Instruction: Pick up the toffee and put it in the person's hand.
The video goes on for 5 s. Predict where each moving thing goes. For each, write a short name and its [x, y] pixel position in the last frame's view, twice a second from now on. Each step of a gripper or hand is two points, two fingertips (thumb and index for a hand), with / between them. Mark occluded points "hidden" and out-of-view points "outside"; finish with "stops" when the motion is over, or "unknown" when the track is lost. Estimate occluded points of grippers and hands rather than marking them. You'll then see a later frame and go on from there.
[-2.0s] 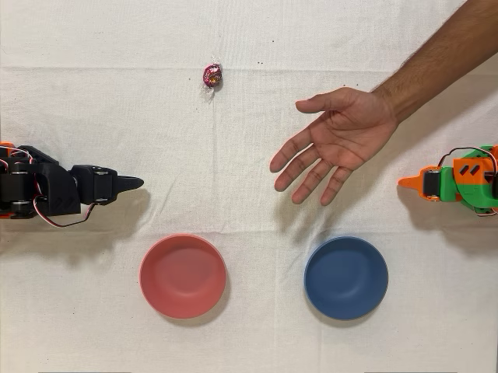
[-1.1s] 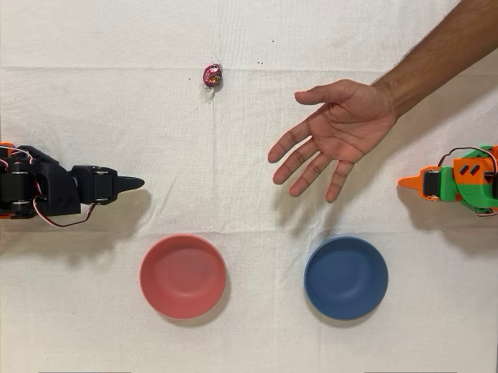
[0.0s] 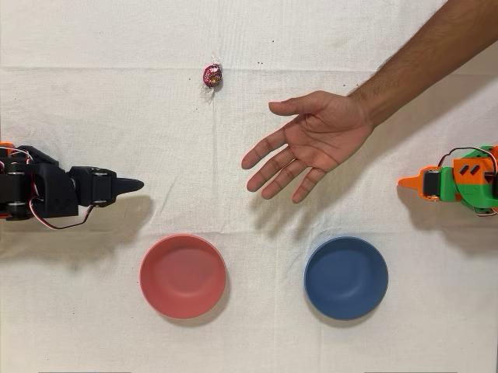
person's hand: [270, 106]/[244, 166] [271, 103]/[244, 164] [273, 108]/[247, 169] [272, 108]/[246, 168] [271, 107]/[244, 166] [270, 106]/[242, 165] [270, 106]/[242, 164] [271, 104]/[242, 165] [270, 102]/[241, 166] [267, 99]/[238, 162] [268, 96]/[239, 163]
gripper: [142, 184]/[142, 184] [148, 184]/[148, 184] [160, 174]/[160, 174] [168, 145]/[169, 145] [189, 103]/[195, 99] [203, 95]/[218, 86] [204, 85]/[225, 71] [208, 80]/[230, 64] [204, 86]/[227, 67] [204, 87]/[225, 68] [204, 84]/[219, 69]

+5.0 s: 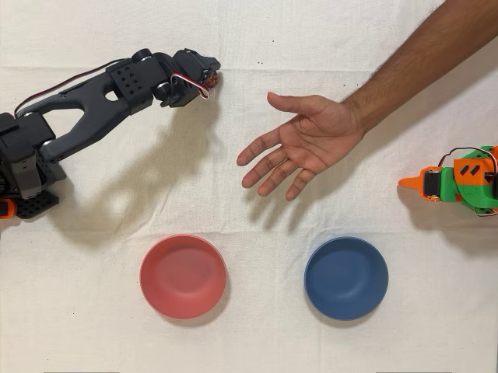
pink wrapped toffee: [209, 78] [210, 76] [212, 74] [216, 76] [226, 91] [251, 114] [275, 126] [291, 129] [287, 130] [277, 134] [274, 136]
person's hand: [268, 96]/[239, 163] [265, 92]/[236, 160] [265, 94]/[237, 161] [266, 99]/[238, 166] [264, 98]/[237, 167] [261, 93]/[232, 164] [257, 82]/[227, 157] [259, 79]/[230, 157] [260, 81]/[230, 159] [262, 79]/[233, 155] [263, 77]/[237, 151]
gripper: [204, 84]/[219, 69] [205, 79]/[214, 68] [206, 79]/[215, 69] [212, 75]/[220, 64] [222, 94]/[231, 84] [249, 115]/[257, 106] [273, 126]/[282, 119] [288, 130]/[297, 123] [290, 130]/[299, 123] [288, 131]/[299, 121] [270, 144]/[278, 138]

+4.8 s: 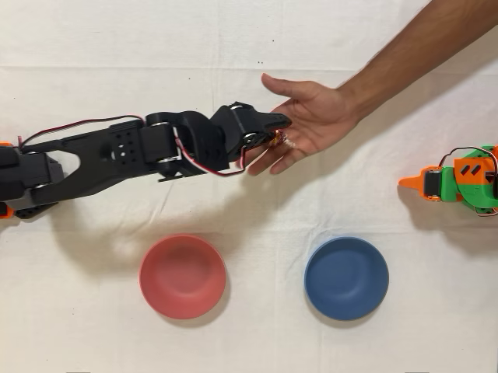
gripper: [280, 133]/[291, 124] [249, 165]/[249, 165] [212, 195]/[212, 195] [172, 207]/[172, 207] [157, 202]/[157, 202] [154, 200]/[154, 200] [151, 198]/[151, 198] [150, 196]/[150, 196] [150, 193]/[150, 193] [149, 189]/[149, 189] [149, 188]/[149, 188]

